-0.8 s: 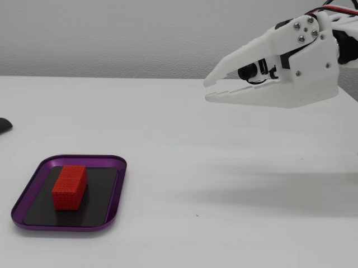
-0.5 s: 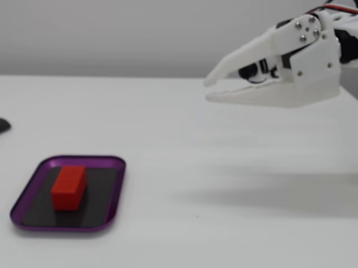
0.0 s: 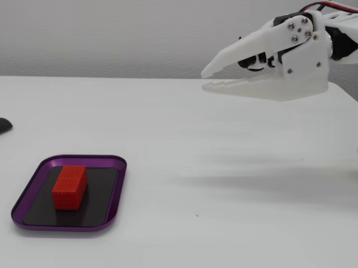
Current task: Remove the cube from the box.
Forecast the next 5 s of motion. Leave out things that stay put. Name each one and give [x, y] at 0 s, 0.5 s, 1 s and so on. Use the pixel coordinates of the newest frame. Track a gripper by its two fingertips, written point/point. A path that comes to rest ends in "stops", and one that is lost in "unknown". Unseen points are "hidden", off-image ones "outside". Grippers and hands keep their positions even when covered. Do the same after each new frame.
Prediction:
red block: [70, 188] [70, 188] [70, 188] [70, 188] [70, 188] [70, 188] [75, 186] [37, 37] [135, 85] [171, 129] [188, 168]
white robot gripper: [202, 76]/[202, 87] [160, 79]/[188, 104] [59, 89]/[102, 117] [30, 118]/[79, 142] [42, 159]/[92, 176] [44, 180]/[93, 195] [56, 187]/[89, 198] [17, 35]/[45, 54] [116, 83]/[142, 106] [152, 126]/[182, 142] [178, 157]/[211, 171]

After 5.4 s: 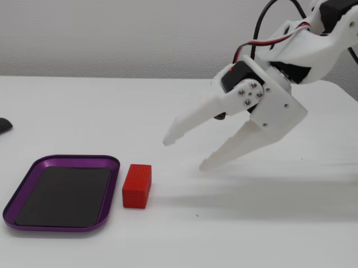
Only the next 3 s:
white robot gripper: [164, 144]/[200, 169] outside outside outside [220, 124]/[224, 135] stops

